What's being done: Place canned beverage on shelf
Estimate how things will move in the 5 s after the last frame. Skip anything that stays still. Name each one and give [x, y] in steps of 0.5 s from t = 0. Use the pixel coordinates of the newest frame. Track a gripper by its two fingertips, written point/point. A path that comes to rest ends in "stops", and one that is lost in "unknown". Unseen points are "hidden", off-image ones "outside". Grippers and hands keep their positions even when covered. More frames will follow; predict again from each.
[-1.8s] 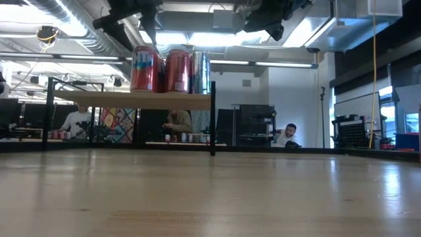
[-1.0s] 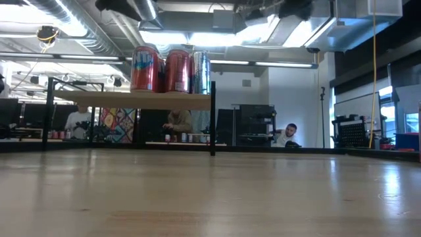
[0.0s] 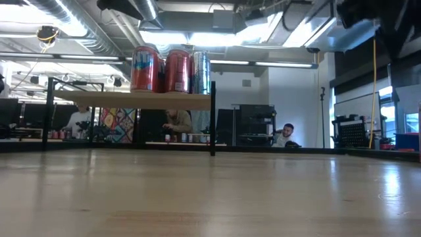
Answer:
white and pink Spindrift can: [420, 132] [420, 132] [420, 132] [420, 132] [420, 132] [420, 131] [416, 130] [405, 129] [396, 128] stops
robot's right gripper: [389, 35]/[396, 59] [420, 73]/outside outside outside outside outside [407, 96]/[409, 101] [382, 98]/[386, 105] [367, 73]/[376, 85] [374, 66]/[397, 76] [378, 94]/[404, 98]

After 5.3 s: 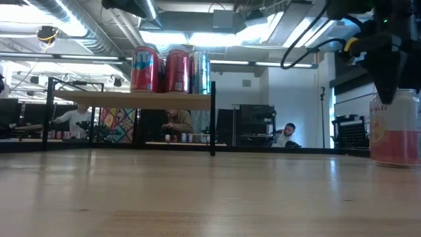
white and pink Spindrift can: [396, 128] [361, 112] [309, 99] [254, 106] [241, 123] [241, 123] [241, 123] [241, 123] [241, 123] [241, 119] [226, 67]
robot's left gripper: [147, 18]/outside [148, 16]/outside [141, 9]/outside [140, 5]/outside [139, 2]/outside outside [166, 14]/outside [227, 38]/[234, 10] [241, 90]/[254, 73] [244, 115]/[258, 104] [237, 66]/[252, 45]
robot's right gripper: [385, 104]/[408, 105] [389, 107]/[396, 107] [314, 62]/[308, 73] [260, 88]/[247, 90] [257, 101]/[241, 103] [265, 60]/[250, 71] [314, 27]/[299, 45] [405, 32]/[370, 57] outside/[401, 49] outside/[384, 51] [416, 37]/[372, 50]

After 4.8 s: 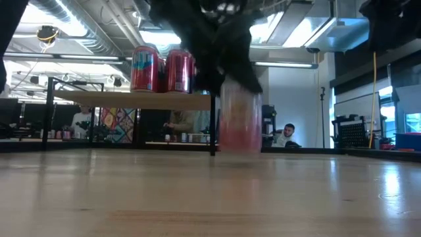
white and pink Spindrift can: [241, 114] [210, 13] [151, 7] [109, 15] [107, 41] [114, 63] [120, 72] [123, 74] stops
robot's left gripper: [241, 107]/[255, 96] [210, 9]/outside outside [107, 7]/outside [114, 37]/[121, 33] [119, 59]/[125, 53] [130, 70]/[135, 62] [130, 75]/[136, 66] [128, 48]/[136, 38] [136, 13]/outside outside
robot's right gripper: [420, 39]/[373, 53] [405, 35]/[367, 47] [382, 35]/[357, 44] [360, 35]/[347, 47] [343, 32]/[337, 47] [338, 26]/[336, 46] [334, 22]/[333, 43] [332, 19]/[331, 42] [332, 18]/[331, 41] [333, 12]/[330, 40] [338, 13]/[332, 43]

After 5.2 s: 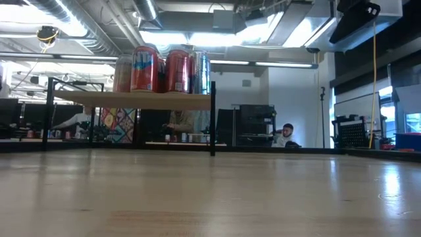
white and pink Spindrift can: hidden hidden hidden hidden hidden hidden hidden [109, 7] [111, 9] [114, 14] [129, 15]
robot's left gripper: outside outside outside outside outside outside outside outside outside [108, 18]/[109, 1] [117, 16]/outside
robot's right gripper: [338, 15]/[333, 44] [334, 15]/[328, 45] [335, 16]/[327, 45] [335, 16]/[327, 45] [336, 16]/[327, 45] [336, 16]/[327, 45] [332, 10]/[324, 42] [326, 14]/[320, 42] [301, 43]/[309, 61] [292, 52]/[304, 67] outside

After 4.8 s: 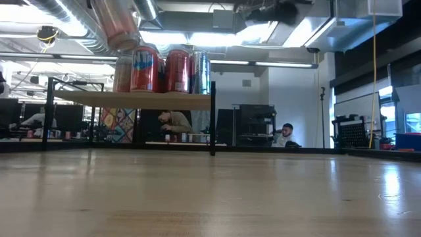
white and pink Spindrift can: [115, 19] [149, 8] [151, 10] [152, 12] [153, 14] [115, 20] [106, 51] [112, 63] [118, 68] stops
robot's left gripper: [111, 20]/[112, 1] [137, 7]/outside [143, 3]/outside [153, 2]/outside [156, 10]/outside [115, 14]/[118, 3] [109, 48]/[113, 42] [119, 54]/[123, 47] [120, 64]/[125, 58] [121, 66]/[127, 60] [123, 40]/[129, 34]
robot's right gripper: outside/[255, 26] outside/[194, 1] [172, 9]/[173, 10] [172, 11]/[172, 12] [171, 20]/[172, 21] [187, 11]/[188, 12] [189, 15]/[189, 16] stops

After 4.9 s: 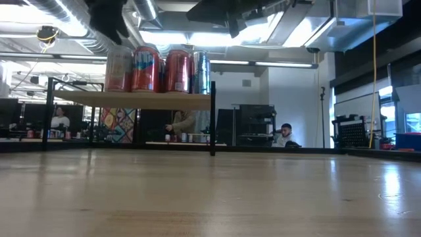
robot's left gripper: [122, 45]/[128, 38] [130, 16]/[135, 5] outside outside [151, 4]/[150, 1] [142, 31]/[141, 29] [116, 36]/[115, 35] [110, 57]/[109, 55] stops
robot's right gripper: [189, 18]/[189, 18] [189, 17]/[189, 18] [197, 10]/[197, 10] [245, 1]/[245, 2] [279, 12]/[279, 13] [293, 15]/[293, 16] [293, 15]/[293, 16] [301, 28]/[301, 29] [326, 51]/[326, 52] [336, 62]/[336, 63] [331, 69]/[331, 70]

